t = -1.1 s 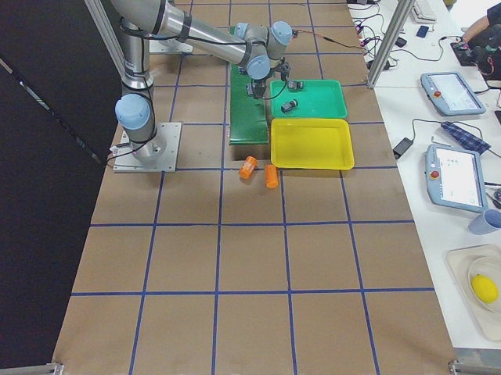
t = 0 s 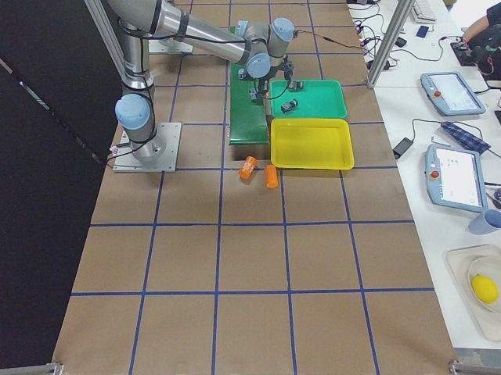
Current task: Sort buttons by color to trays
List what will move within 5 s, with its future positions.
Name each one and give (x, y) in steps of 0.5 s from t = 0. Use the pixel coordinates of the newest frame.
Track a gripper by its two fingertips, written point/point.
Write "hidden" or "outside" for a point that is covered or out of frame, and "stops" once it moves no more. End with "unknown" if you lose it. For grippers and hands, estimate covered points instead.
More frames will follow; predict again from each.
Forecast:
yellow push button: (258, 94) (282, 115) (307, 137) (319, 148) stops
yellow push button: (247, 74) hidden hidden hidden hidden (247, 88) (248, 90) (249, 92) (252, 93) (266, 98) (295, 107)
robot's right gripper: (259, 92)/(259, 97) (291, 105)/(291, 110) (314, 131)/(313, 139) (306, 110)/(305, 127) (277, 76)/(272, 91) (263, 74)/(258, 88) (256, 79)/(251, 94) (250, 86)/(244, 100) (246, 93)/(244, 100) (258, 91)/(256, 97) (296, 96)/(294, 103)

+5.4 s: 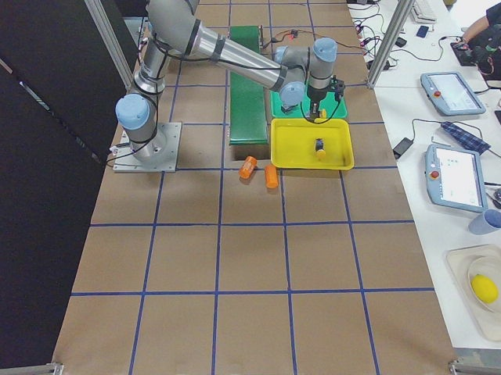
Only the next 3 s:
yellow push button: (317, 114) (315, 128) stops
robot's right gripper: (312, 113)/(311, 120) (313, 110)/(311, 123) (287, 71)/(284, 87) (263, 56)/(261, 71) stops

